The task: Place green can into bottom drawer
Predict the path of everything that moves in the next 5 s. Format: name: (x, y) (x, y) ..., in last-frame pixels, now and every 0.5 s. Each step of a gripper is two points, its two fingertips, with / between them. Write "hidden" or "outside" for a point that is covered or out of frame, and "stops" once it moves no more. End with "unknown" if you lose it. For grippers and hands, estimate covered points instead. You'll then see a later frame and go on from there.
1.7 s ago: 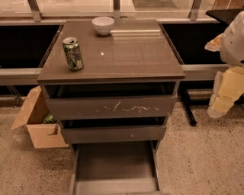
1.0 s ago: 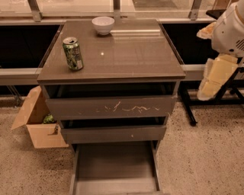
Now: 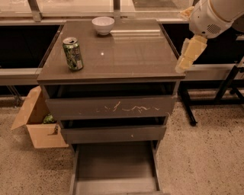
robot gripper: (178, 71)/(178, 15) (156, 67)/(162, 16) (135, 60)/(146, 14) (121, 55)/(135, 12) (116, 51)/(131, 10) (102, 45)/(118, 7) (88, 44)/(104, 12) (75, 46)/(93, 19) (68, 49)/(89, 22) (63, 53)/(84, 26) (58, 56)/(79, 29)

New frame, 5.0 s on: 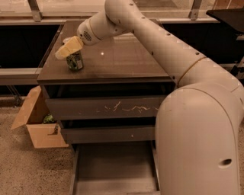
green can: (73, 54) (73, 54) (73, 53) (75, 50) (77, 43) (77, 40) (69, 45) (63, 52) (57, 58) (58, 70) (59, 89)
robot gripper: (58, 56)/(79, 29) (59, 58)/(79, 32) (63, 55)/(76, 38) (67, 50)/(74, 39) (69, 44)/(77, 33) (69, 41)/(76, 30) (61, 47)/(69, 33) (54, 55)/(63, 38) (48, 61)/(58, 43) (50, 73)/(59, 54) (52, 94)/(60, 74)

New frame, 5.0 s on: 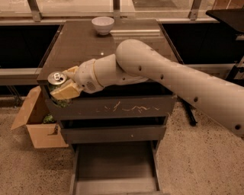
green can: (59, 89) (64, 111) (70, 123) (77, 132) (88, 143) (97, 155) (99, 160) (100, 163) (104, 170) (106, 174) (108, 174)
robot gripper: (52, 94)/(60, 74) (57, 115)/(65, 97) (63, 128)/(71, 110) (71, 137)/(78, 119) (81, 148)/(87, 130) (92, 160)/(97, 143) (94, 164)/(98, 149) (96, 167)/(100, 152) (101, 174)/(104, 160) (103, 179)/(105, 164) (105, 178)/(107, 164)

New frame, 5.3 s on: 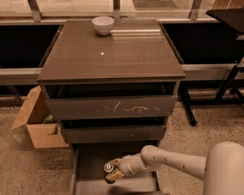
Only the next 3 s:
green can: (109, 173) (112, 172) (115, 171) stops
robot gripper: (107, 178)/(109, 163) (110, 177)/(112, 162) (113, 176)/(115, 161) stops

